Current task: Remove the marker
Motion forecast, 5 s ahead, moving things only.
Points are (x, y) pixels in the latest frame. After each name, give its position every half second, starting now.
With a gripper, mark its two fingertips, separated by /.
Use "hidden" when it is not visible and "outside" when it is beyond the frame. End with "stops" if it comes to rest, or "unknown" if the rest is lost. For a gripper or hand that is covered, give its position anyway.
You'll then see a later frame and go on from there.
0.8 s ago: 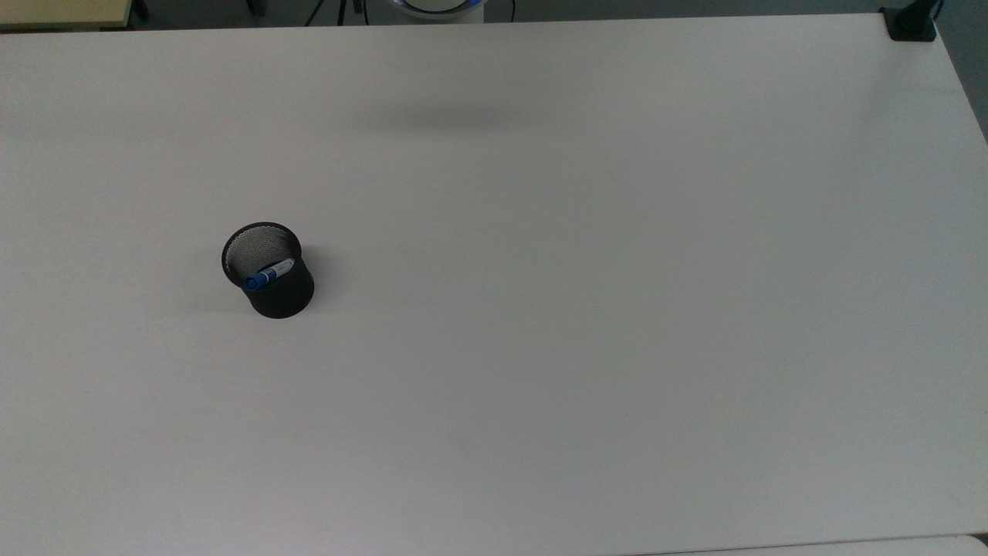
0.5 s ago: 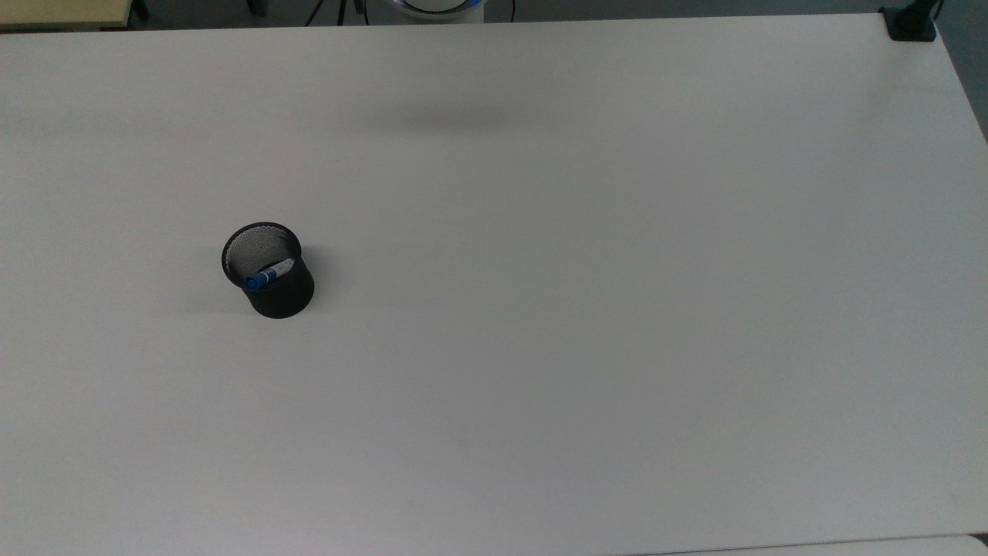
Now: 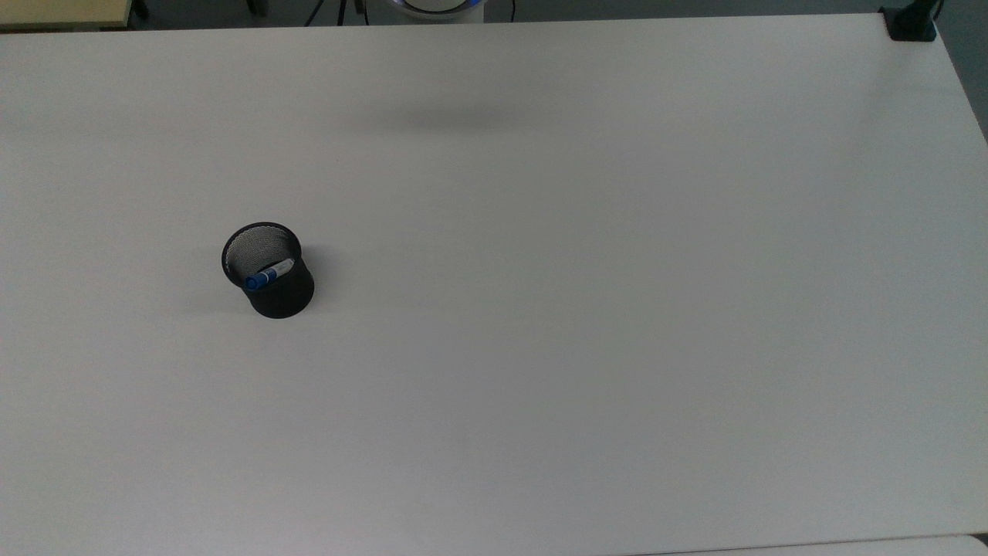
blue and white marker: (270, 273) (270, 273) (270, 273) (270, 273) (270, 273) (256, 275) (238, 230) (305, 209) (377, 198) (401, 222) (397, 242)
gripper: (265, 12)/(353, 8) (232, 22)/(319, 12) (178, 133)/(266, 135) (185, 234)/(266, 245) (214, 276)/(274, 285) (241, 286)/(255, 288) (217, 245)/(231, 247) (290, 168)/(305, 168) (368, 234)/(380, 234) (396, 257)/(408, 257) (381, 277)/(424, 277)

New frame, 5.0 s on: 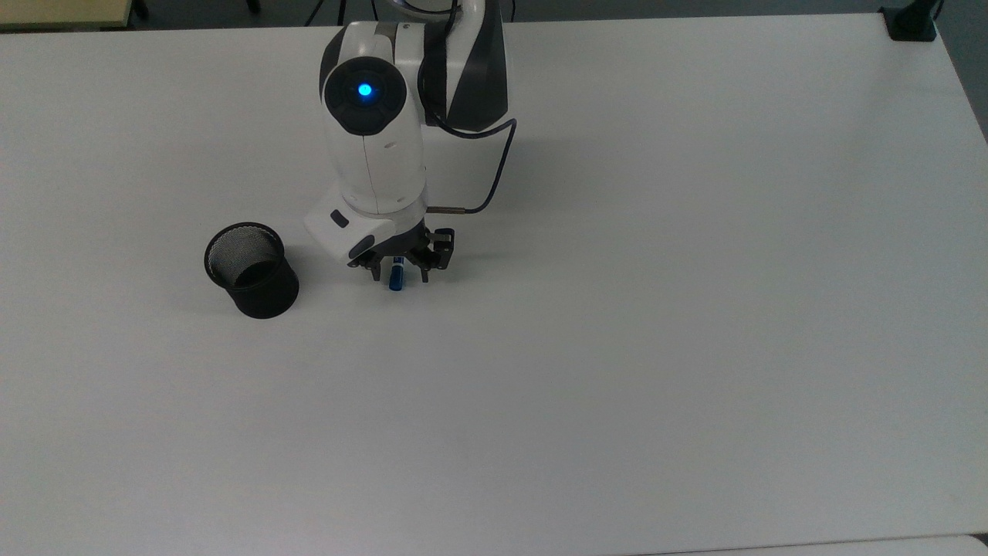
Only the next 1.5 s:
gripper: (381, 277)/(424, 277) (339, 181)/(418, 186) (310, 16)/(395, 26) (301, 12)/(386, 14)

